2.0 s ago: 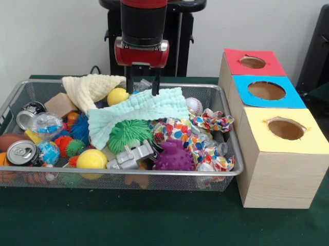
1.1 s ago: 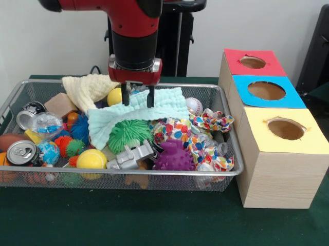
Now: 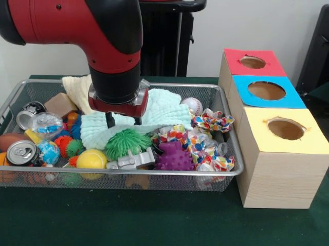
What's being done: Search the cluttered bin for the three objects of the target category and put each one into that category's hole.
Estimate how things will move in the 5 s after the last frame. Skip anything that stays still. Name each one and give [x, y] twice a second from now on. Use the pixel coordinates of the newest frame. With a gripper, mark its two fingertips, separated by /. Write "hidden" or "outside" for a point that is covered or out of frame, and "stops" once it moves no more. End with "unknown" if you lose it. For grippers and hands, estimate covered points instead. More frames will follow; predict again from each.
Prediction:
large green spiky ball: [128, 145] [129, 142] [131, 139] stops
gripper: [132, 135]/[113, 133] [133, 130]/[113, 127] [126, 100]/[104, 97] [122, 58]/[97, 54] [129, 70]/[104, 66] [145, 100]/[121, 97] [155, 129]/[131, 126] [154, 134]/[130, 131] [150, 136]/[125, 133] [143, 140]/[117, 137] [142, 148]/[115, 145]

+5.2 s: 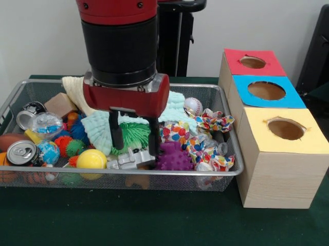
gripper: [145, 153]/[119, 150] [155, 167]/[129, 164] [154, 176]/[129, 172] [145, 190]/[121, 186] [144, 194]/[119, 189] [157, 182]/[129, 178] [172, 162]/[142, 158] [155, 152]/[126, 148] [136, 153]/[109, 149] [140, 168]/[114, 164] [146, 174]/[121, 170]

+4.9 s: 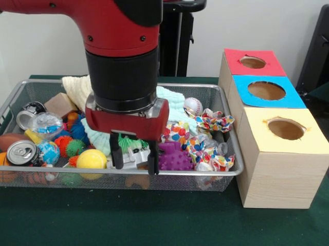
gripper: [145, 173]/[119, 169] [149, 174]/[123, 170] [152, 172]/[127, 169] [155, 161]/[131, 158] [152, 158]/[128, 155] [146, 169]/[122, 166] [147, 178]/[125, 175] [146, 178]/[125, 176] [146, 173]/[124, 170] [147, 159]/[125, 157] [150, 145]/[128, 143]

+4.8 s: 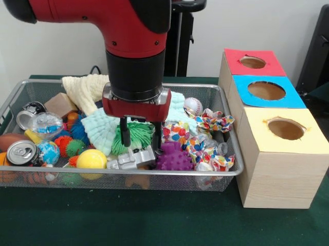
gray toy robot: [132, 159] [132, 159] [132, 159] [133, 160] [132, 160] [130, 161] [128, 161] stops
gripper: [149, 149]/[127, 147] [154, 143]/[133, 141] [156, 149]/[136, 148] [158, 155]/[138, 155] [157, 156]/[138, 155] [155, 156]/[136, 156] [154, 155]/[134, 155] [152, 155]/[132, 155] [152, 156]/[132, 155] [152, 156]/[132, 155] [142, 155]/[142, 155]

